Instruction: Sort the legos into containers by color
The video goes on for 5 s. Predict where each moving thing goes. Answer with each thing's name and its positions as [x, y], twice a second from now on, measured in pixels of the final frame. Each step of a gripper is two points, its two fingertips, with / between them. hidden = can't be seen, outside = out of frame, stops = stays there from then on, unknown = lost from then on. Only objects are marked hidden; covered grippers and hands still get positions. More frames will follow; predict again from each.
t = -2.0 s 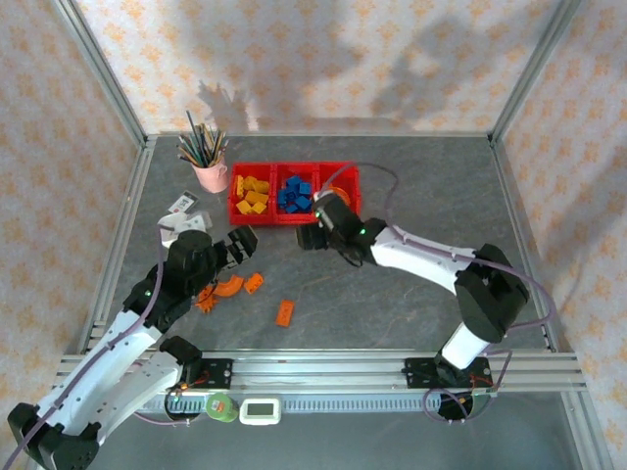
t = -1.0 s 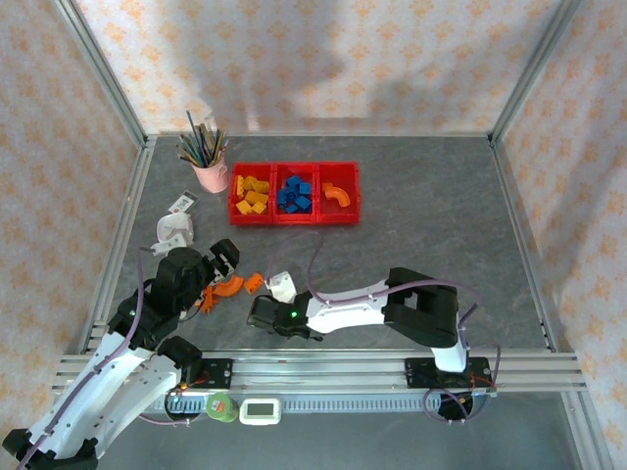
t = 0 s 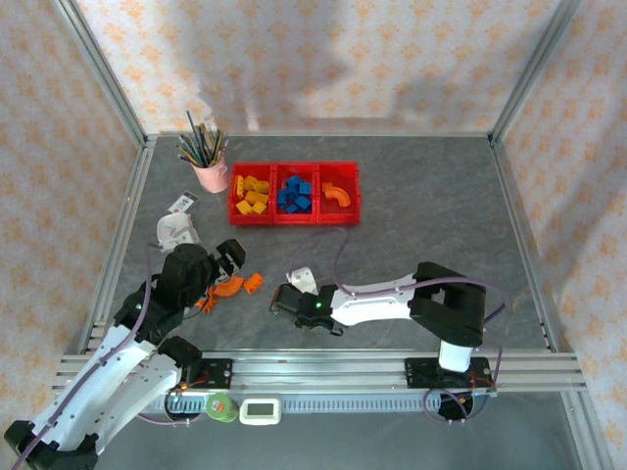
orange rectangular lego brick: [281, 299] hidden hidden [334, 194] [337, 192] [341, 190] [342, 189] [342, 189] [342, 189] [342, 189] hidden
robot's left gripper: [207, 264]/[236, 247] [229, 252]/[258, 238] [241, 235]/[269, 222] [243, 228]/[271, 216] [238, 224]/[266, 212] [216, 235]/[245, 220] [201, 249]/[229, 231] [197, 254]/[225, 235] [198, 255]/[226, 235] [214, 247]/[243, 231] [227, 238]/[257, 223]
robot's right gripper: [301, 306]/[310, 303] [321, 254]/[329, 253] [346, 189]/[354, 190] [336, 171]/[347, 171] [328, 180]/[349, 178] [285, 245]/[309, 233] [251, 287]/[276, 269] [243, 285]/[262, 269] [248, 282]/[260, 272] [293, 218]/[307, 214] [327, 177]/[344, 176]

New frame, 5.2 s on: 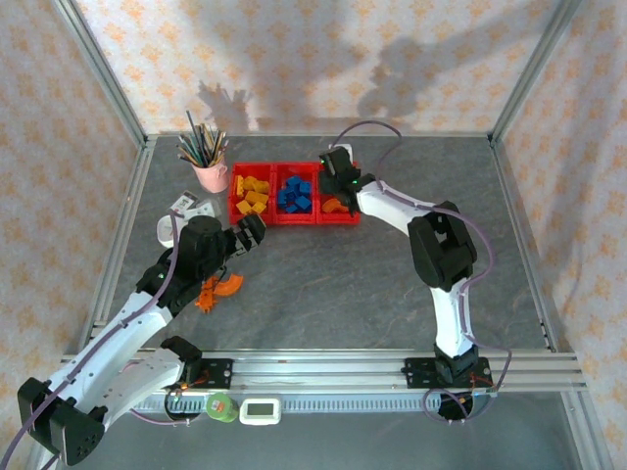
orange curved lego piece: [229, 286] [229, 286] [229, 286] [229, 286] [229, 287] [238, 290] [273, 266] [327, 205] [338, 197] [341, 193] [343, 191]
robot's left gripper: [227, 235]/[257, 221] [212, 237]/[241, 221] [191, 251]/[219, 231] [177, 259]/[205, 237] [177, 260]/[205, 238] [177, 260]/[205, 238] [184, 257]/[212, 235] [215, 241]/[245, 225] [219, 238]/[249, 222] [201, 250]/[231, 230] [189, 286]/[218, 263]
robot's right gripper: [326, 179]/[347, 178] [291, 202]/[313, 197] [247, 265]/[266, 261] [236, 274]/[252, 272] [240, 279]/[249, 277] [246, 278]/[246, 278] [284, 251]/[284, 251] [351, 192]/[351, 192] [340, 178]/[350, 179] [316, 201]/[339, 200] [283, 275]/[307, 266]

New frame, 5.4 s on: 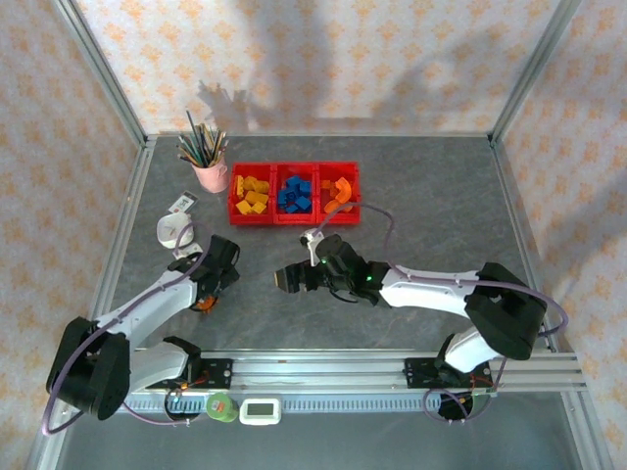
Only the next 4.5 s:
long orange lego chassis: [206, 293] [210, 291] [215, 289] [219, 287] [253, 253] [323, 207] [344, 196] stops
robot's left gripper: [194, 292]/[223, 273] [205, 289]/[229, 277] [203, 292]/[224, 280] [211, 288]/[221, 282] [245, 249]/[253, 246] [329, 192]/[337, 191] [338, 185]/[345, 185] [329, 178]/[347, 178] [267, 169]/[304, 162] [157, 246]/[190, 229]
robot's right gripper: [278, 274]/[303, 265] [279, 276]/[305, 267] [278, 276]/[304, 266] [279, 275]/[305, 266] [301, 251]/[331, 247] [364, 216]/[396, 224] [383, 213]/[414, 226] [383, 215]/[413, 227] [421, 194]/[450, 213] [435, 215]/[466, 231]

